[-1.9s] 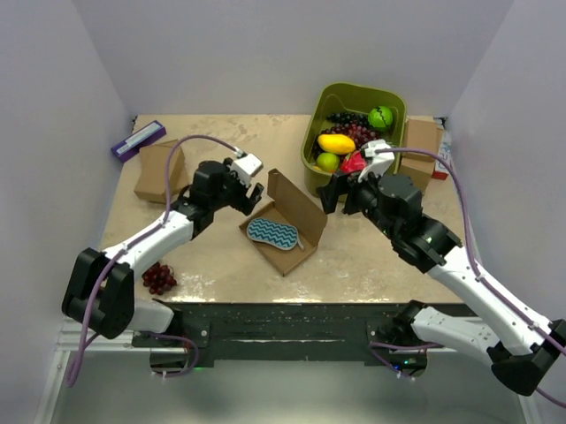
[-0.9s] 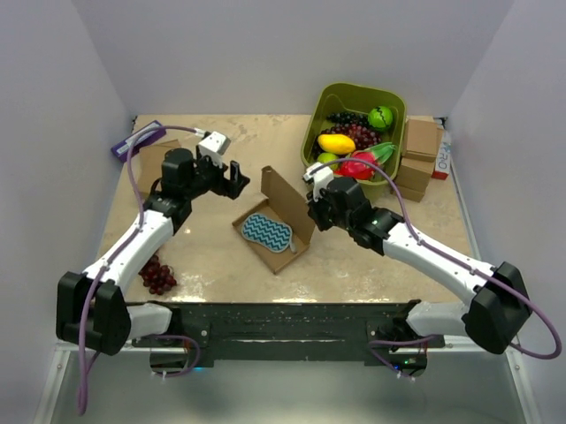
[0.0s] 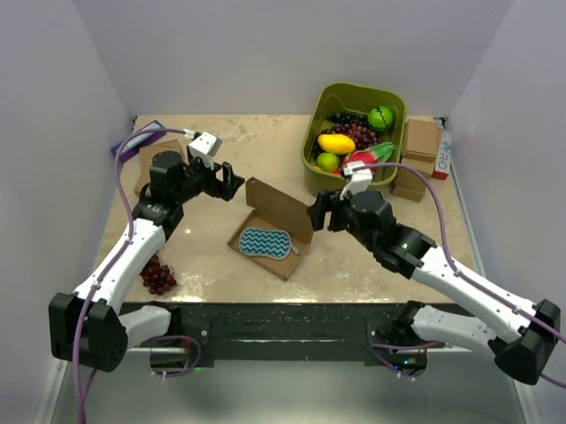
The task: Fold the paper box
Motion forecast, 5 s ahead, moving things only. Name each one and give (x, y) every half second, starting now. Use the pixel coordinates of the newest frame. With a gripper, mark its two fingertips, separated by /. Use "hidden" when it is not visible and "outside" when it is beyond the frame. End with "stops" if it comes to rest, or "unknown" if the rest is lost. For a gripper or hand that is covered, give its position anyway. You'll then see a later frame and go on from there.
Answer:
brown cardboard box: (274, 228) (275, 228) (275, 228) (280, 222) (285, 216) (285, 216) (286, 215) (288, 213) (295, 213) (299, 219) (300, 224)
teal zigzag sponge: (265, 243) (266, 243) (267, 243) (275, 237) (281, 232) (281, 232) (281, 232) (284, 229) (289, 224) (293, 226) (296, 229)
robot's left gripper: (221, 167)/(243, 179) (222, 168)/(243, 179) (221, 168)/(243, 179) (228, 173)/(248, 186) (222, 189)/(243, 197) (229, 193)/(250, 201) (244, 194)/(252, 197) (255, 192)/(255, 192) (265, 188)/(265, 188) (269, 195)/(269, 195) (271, 204)/(271, 204)
robot's right gripper: (308, 208)/(332, 203) (307, 231)/(323, 230) (315, 224)/(316, 224) (322, 203)/(325, 201) (311, 197)/(333, 183) (315, 197)/(337, 187) (318, 191)/(326, 188) (323, 191)/(323, 191) (331, 189)/(331, 189) (332, 198)/(332, 198) (335, 207)/(335, 207)

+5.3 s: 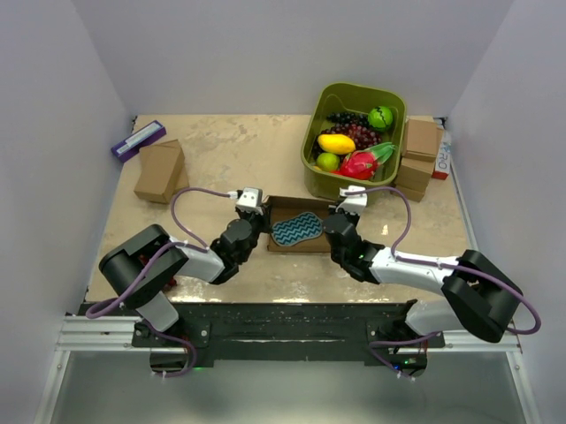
brown cardboard box: (302, 225) (303, 224) (305, 223) (306, 222) (307, 222) (310, 220) (312, 223) (308, 232) (304, 248) (301, 252) (301, 256)
teal zigzag sponge: (297, 229) (299, 228) (300, 226) (301, 225) (302, 226) (306, 222) (308, 224) (304, 233) hidden hidden hidden
robot's left gripper: (272, 204)/(272, 204) (275, 203)/(275, 203) (278, 202)/(278, 202) (281, 198)/(281, 198) (281, 201)/(281, 201) (286, 202)/(286, 202) (288, 207)/(288, 207) (284, 211)/(284, 211) (274, 232)/(274, 232) (263, 242)/(272, 249) (261, 250)/(274, 262)
robot's right gripper: (335, 208)/(335, 208) (336, 210)/(337, 210) (339, 211)/(339, 211) (341, 212)/(341, 212) (341, 212)/(341, 212) (345, 215)/(345, 215) (341, 216)/(349, 218) (318, 239)/(341, 236) (299, 239)/(319, 230) (295, 239)/(306, 238) (295, 247)/(304, 247)

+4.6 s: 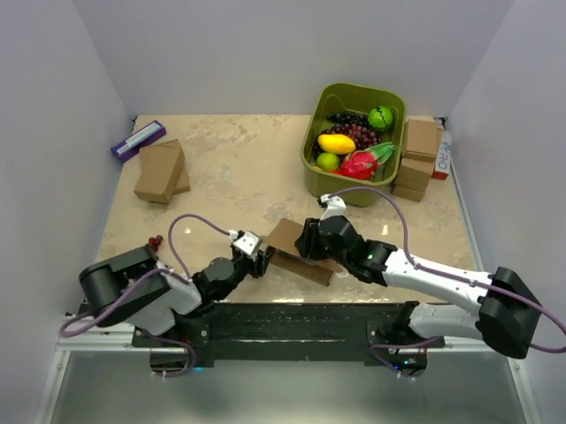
brown cardboard box: (301, 252) (301, 257) (304, 258) (310, 263) (312, 266) (312, 267) (313, 267) (311, 262) (308, 262) (297, 258) (280, 253)
robot's left gripper: (262, 241)/(274, 249) (261, 253)/(273, 266) (265, 251)/(278, 263) (271, 243)/(284, 259) (267, 258)/(282, 264) (276, 269)/(286, 272) (276, 266)/(281, 267) (272, 243)/(277, 244) (258, 227)/(275, 231) (248, 220)/(265, 225) (241, 236)/(258, 237)
robot's right gripper: (296, 243)/(307, 241) (294, 247)/(303, 246) (295, 243)/(304, 243) (299, 246)/(308, 246) (299, 247)/(308, 247) (298, 247)/(308, 248) (297, 246)/(307, 247) (304, 237)/(332, 237) (329, 260)/(351, 266) (324, 263)/(329, 265) (310, 257)/(311, 257)

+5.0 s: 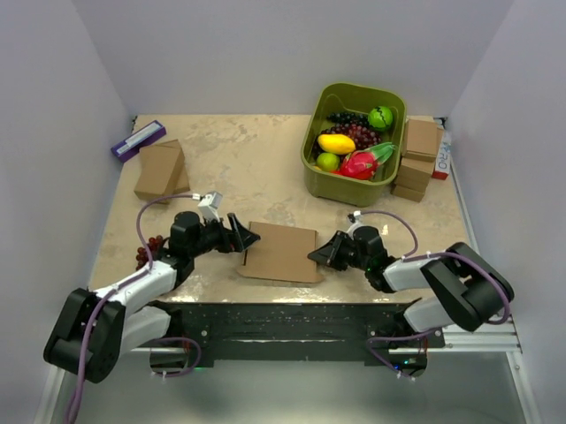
brown cardboard box: (280, 253) (280, 254) (284, 257) (282, 265) (281, 266) (282, 266) (283, 265) (295, 253) (295, 244) (292, 247) (290, 250)
robot's left gripper: (241, 235)/(258, 236) (249, 251)/(258, 249) (258, 247)/(262, 245) (253, 256)/(258, 253) (249, 260)/(253, 256) (250, 259)/(253, 254) (250, 259)/(253, 254) (222, 219)/(238, 217) (223, 203)/(239, 211) (245, 213)/(257, 226) (248, 211)/(258, 223)
robot's right gripper: (311, 257)/(312, 257) (310, 255)/(312, 256) (304, 245)/(325, 239) (289, 257)/(314, 239) (265, 290)/(284, 262) (270, 291)/(287, 267) (279, 277)/(286, 268) (285, 257)/(292, 247) (291, 249)/(296, 240) (290, 256)/(293, 247) (289, 258)/(293, 250)

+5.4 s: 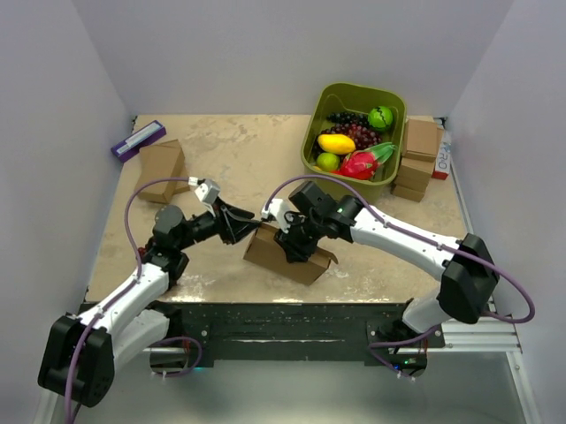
robot's left gripper: (254, 215)/(260, 222) (260, 222)/(262, 224) (261, 221)/(261, 222) (264, 221)/(264, 221) (264, 226)/(264, 226) (263, 232)/(263, 232) stops

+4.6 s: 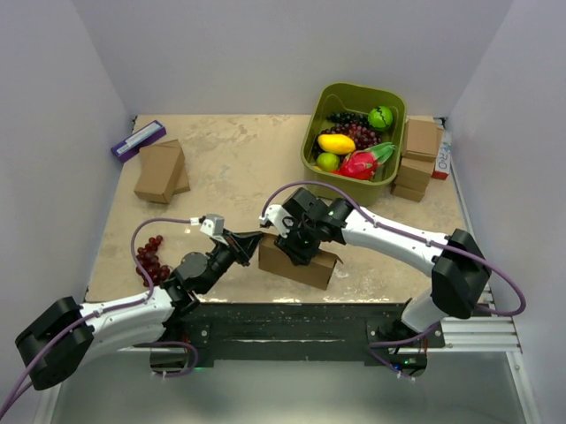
brown cardboard box: (298, 260) (298, 260) (292, 243) (295, 228) (306, 224) (306, 227) (306, 225) (311, 216) (311, 216) (309, 219) (309, 221)
robot's left gripper: (263, 235)/(263, 235) (263, 234)/(263, 234) (254, 226)/(254, 226) (261, 221)/(261, 221) (268, 235)/(268, 235) (268, 238)/(268, 238) (264, 237)/(264, 237) (263, 236)/(263, 236) (256, 233)/(262, 237) (243, 224)/(264, 231) (259, 221)/(277, 226)
robot's right gripper: (296, 261)/(299, 252) (295, 259)/(299, 251) (288, 243)/(291, 234) (286, 227)/(299, 206) (308, 201)/(334, 184) (292, 248)/(310, 225) (294, 247)/(310, 226) (305, 237)/(309, 232) (305, 235)/(306, 234) (293, 245)/(311, 223) (330, 217)/(355, 216)

